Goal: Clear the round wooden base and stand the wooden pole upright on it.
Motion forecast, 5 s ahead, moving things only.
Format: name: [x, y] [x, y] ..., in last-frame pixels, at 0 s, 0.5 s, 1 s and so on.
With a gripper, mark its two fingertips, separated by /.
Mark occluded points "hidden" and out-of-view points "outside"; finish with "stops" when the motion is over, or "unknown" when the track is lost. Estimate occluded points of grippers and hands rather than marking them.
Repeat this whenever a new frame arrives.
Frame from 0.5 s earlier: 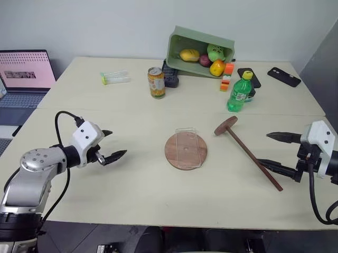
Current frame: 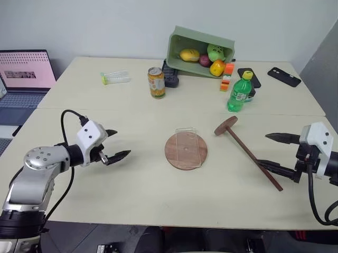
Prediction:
clear phone case: [188, 148] [188, 148] [188, 148] [188, 148] [188, 148] [189, 148] [193, 149] [164, 136] [99, 125] [97, 129] [97, 129]
left gripper: [131, 150]/[118, 132] [150, 148]/[140, 129] [169, 145]/[161, 126] [179, 143]/[170, 124] [184, 136]/[176, 122] [188, 132]/[184, 124] [187, 129]/[186, 127] [148, 118]/[147, 115] [77, 125]/[77, 123] [63, 124]/[60, 118] [148, 144]/[143, 126]
right gripper: [253, 160]/[265, 135] [241, 163]/[254, 138] [229, 165]/[243, 140] [223, 167]/[237, 142] [222, 168]/[234, 142] [221, 168]/[234, 142] [220, 169]/[233, 143] [218, 165]/[228, 138] [201, 167]/[205, 135] [202, 166]/[205, 134] [230, 150]/[243, 127]

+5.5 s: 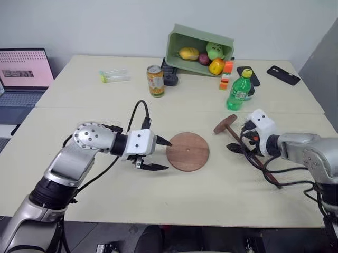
wooden pole with disc top: [243, 145] [243, 143] [227, 107] [211, 70] [188, 84] [186, 92] [183, 96] [182, 98] [182, 99] [186, 99] [192, 102]
left gripper: [169, 168]/[172, 145] [172, 171]/[176, 149] [164, 169]/[166, 148] [155, 167]/[156, 146] [155, 168]/[154, 147] [155, 165]/[153, 144] [156, 165]/[155, 145] [156, 165]/[155, 145] [156, 165]/[156, 145] [158, 164]/[157, 144] [159, 163]/[157, 144]
right gripper: [226, 145]/[240, 133] [230, 146]/[238, 134] [213, 117]/[219, 109] [195, 88]/[200, 83] [173, 99]/[178, 94] [174, 104]/[178, 100] [171, 109]/[176, 105] [170, 111]/[176, 107] [170, 112]/[175, 108] [174, 111]/[179, 107] [179, 113]/[184, 110]

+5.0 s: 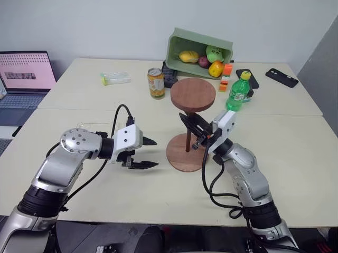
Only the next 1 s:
left gripper: [159, 163]/[157, 144] [160, 162]/[158, 142] [162, 153]/[158, 134]
right gripper: [179, 113]/[184, 110] [174, 134]/[181, 127] [178, 147]/[190, 130]

